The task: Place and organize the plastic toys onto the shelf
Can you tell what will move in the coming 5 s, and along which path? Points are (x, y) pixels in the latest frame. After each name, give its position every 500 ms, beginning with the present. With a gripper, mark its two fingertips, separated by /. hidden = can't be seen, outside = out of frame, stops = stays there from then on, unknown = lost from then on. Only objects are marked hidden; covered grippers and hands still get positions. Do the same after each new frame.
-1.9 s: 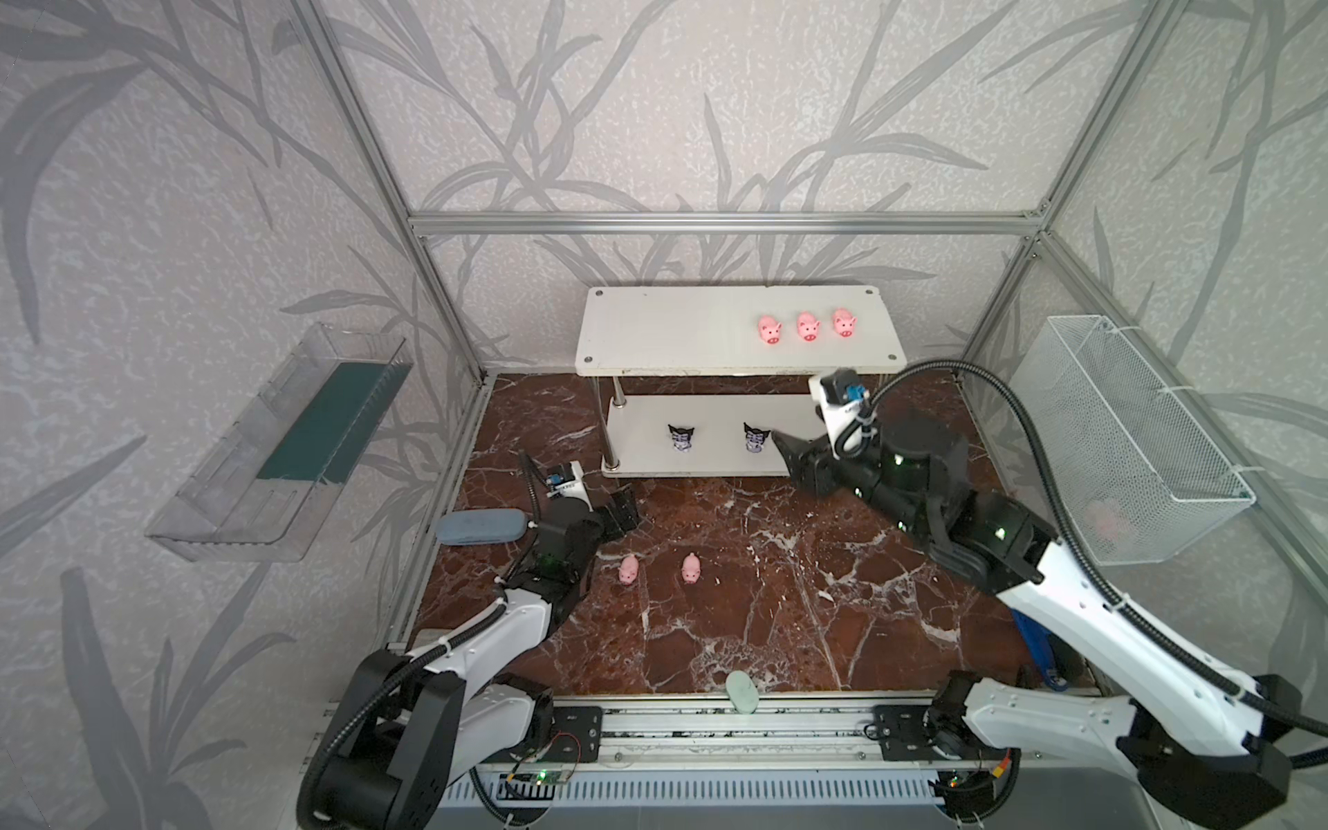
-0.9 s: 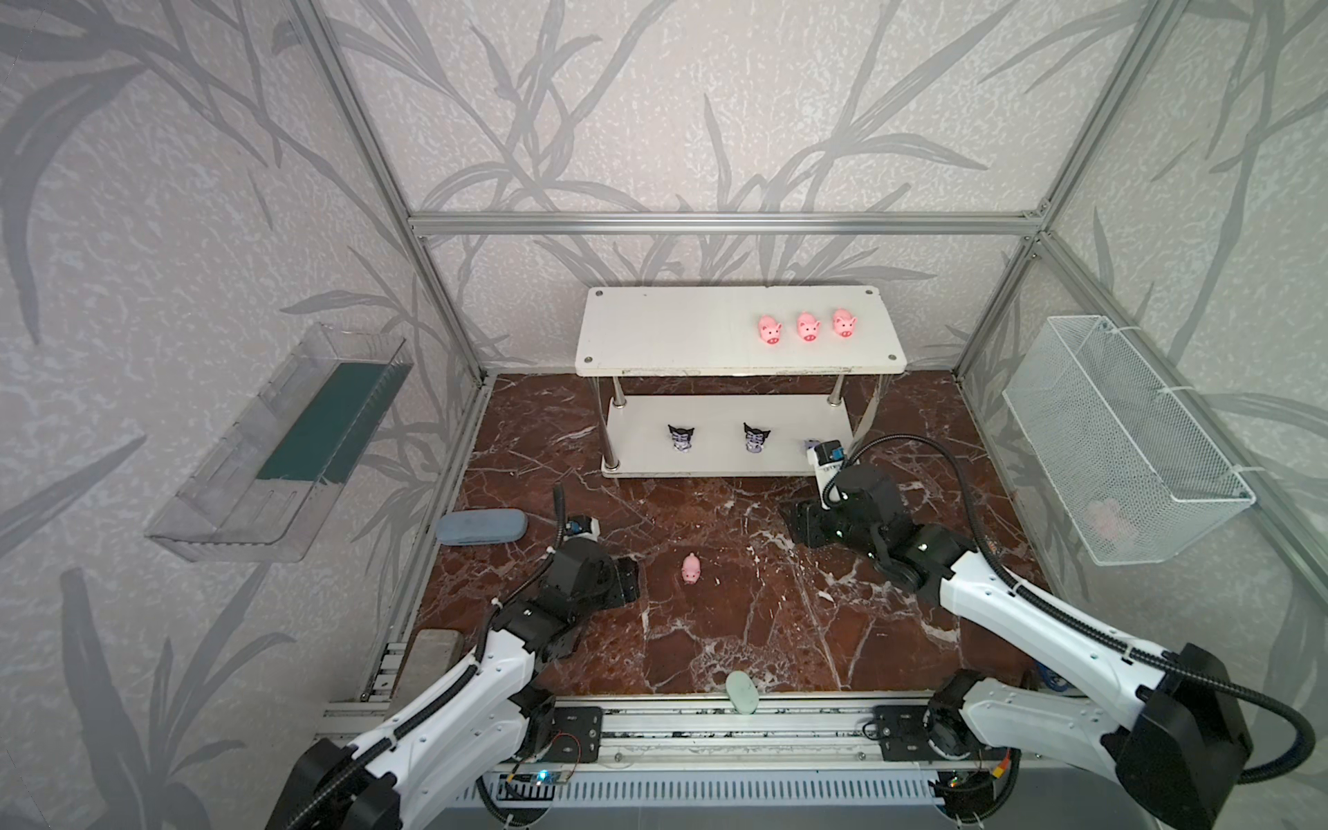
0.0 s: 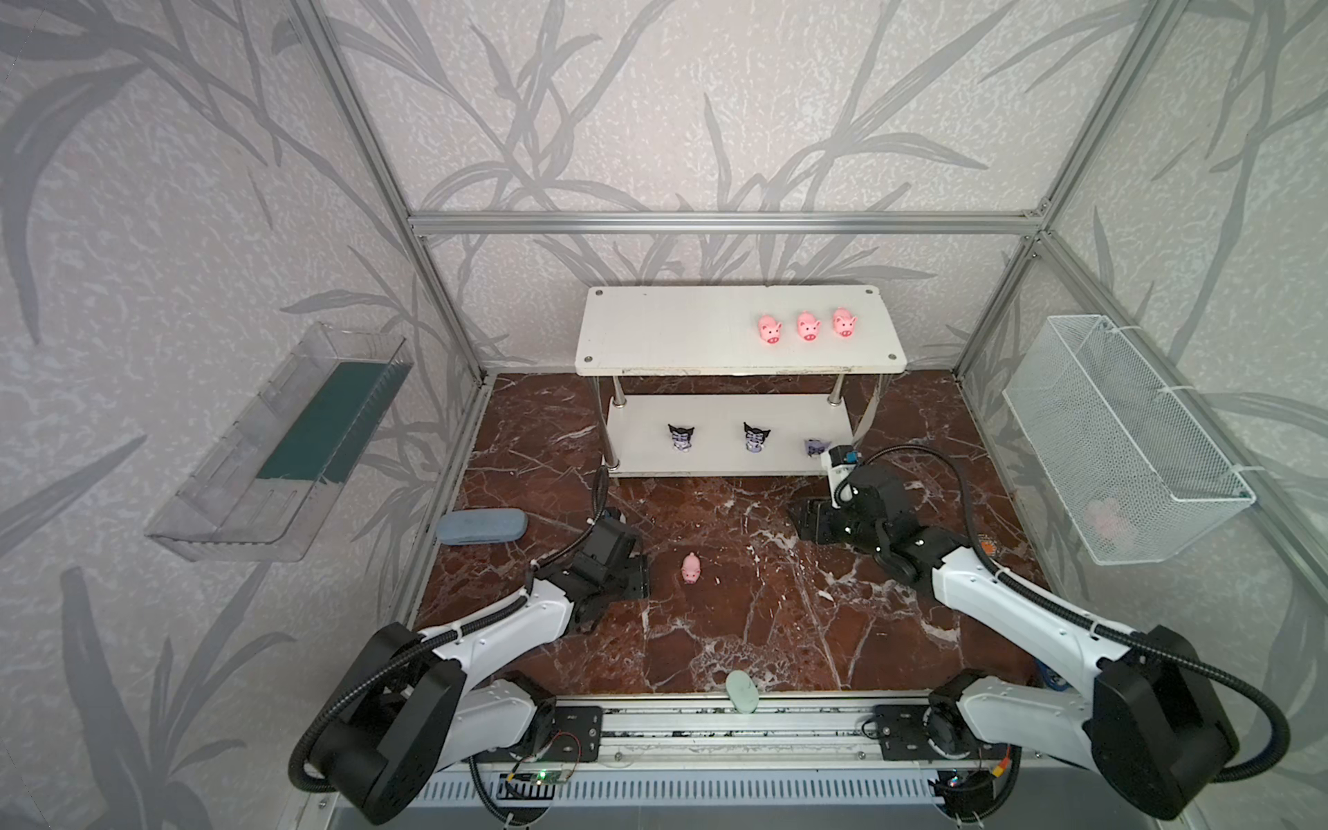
robot's left gripper: (617, 575)/(650, 572) (630, 573)/(645, 572) (636, 541)/(649, 540) (643, 464)/(657, 463) (666, 386)/(681, 386) (698, 323)/(714, 325) (699, 327)/(715, 328) (699, 323)/(715, 324) (702, 324)/(719, 324) (704, 323)/(725, 324) (705, 325)/(732, 326)

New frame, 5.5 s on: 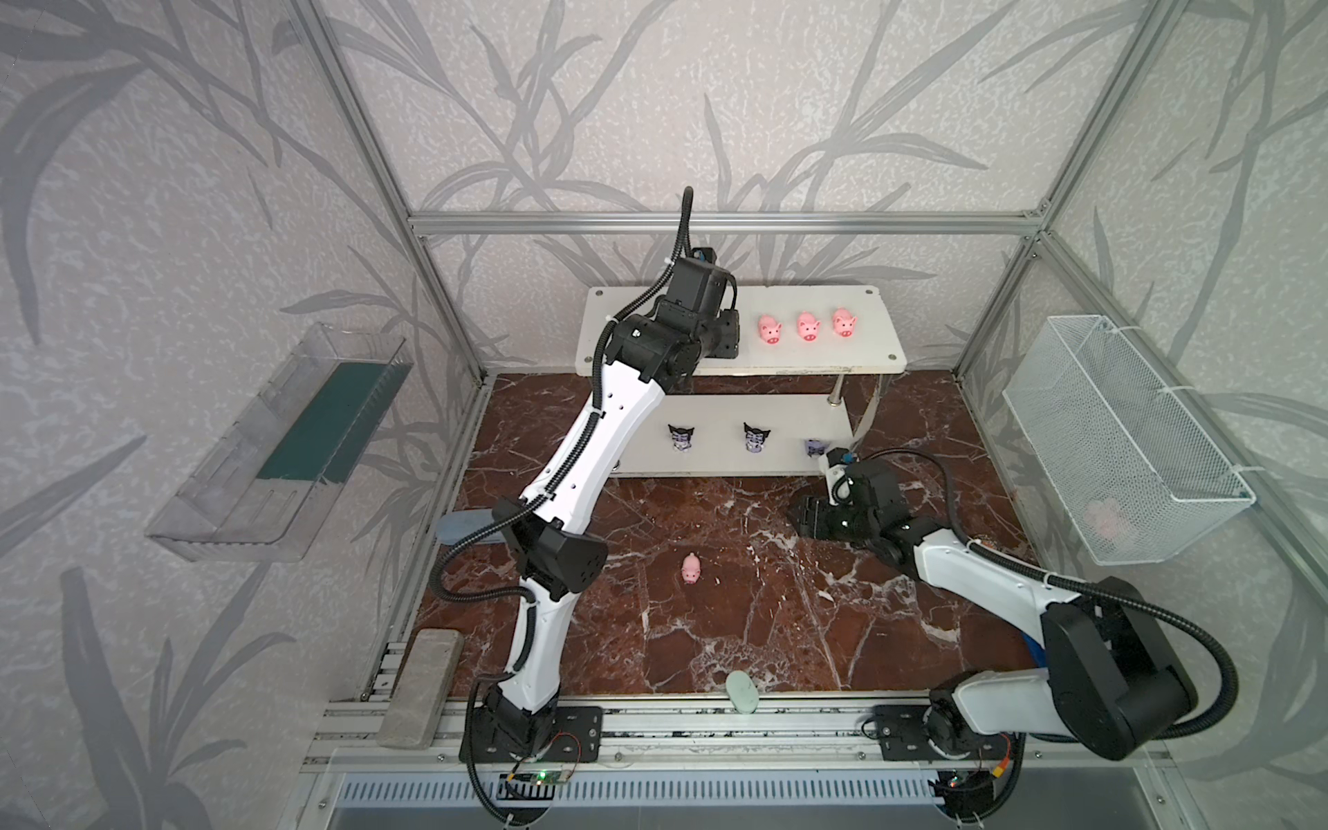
robot's left gripper: (707, 326)/(734, 327) (678, 299)/(713, 301) (596, 311)/(639, 312) (595, 470)/(634, 470) (641, 541)/(681, 545) (668, 559)/(707, 565) (681, 562)/(718, 568) (690, 568)/(709, 571) (688, 560)/(702, 562) (662, 456)/(679, 458) (622, 355)/(641, 355)

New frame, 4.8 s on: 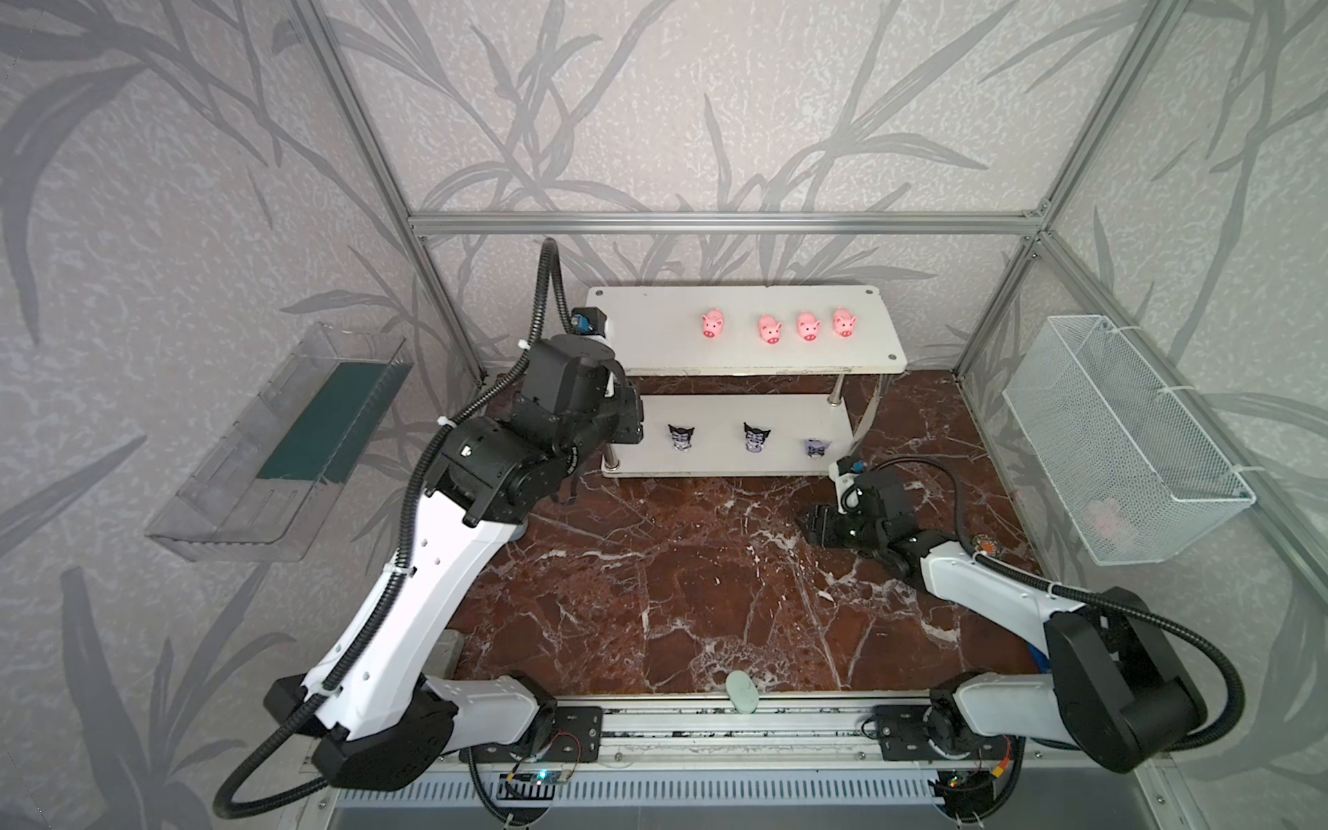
robot's left gripper: (620, 392)/(639, 393) (631, 325)/(649, 325) (638, 318)/(655, 318) (639, 321)/(659, 320) (626, 313)/(665, 312) (568, 322)/(615, 321) (501, 489)/(547, 475) (487, 515)/(527, 497) (499, 498)/(539, 483) (512, 494)/(552, 484) (510, 491)/(559, 479)
robot's right gripper: (795, 516)/(822, 518) (792, 518)/(818, 520) (789, 514)/(815, 515) (789, 514)/(814, 516) (789, 514)/(814, 516) (799, 509)/(825, 510) (858, 507)/(888, 512) (872, 501)/(904, 508) (876, 488)/(912, 493) (886, 480)/(924, 485) (862, 484)/(911, 483)

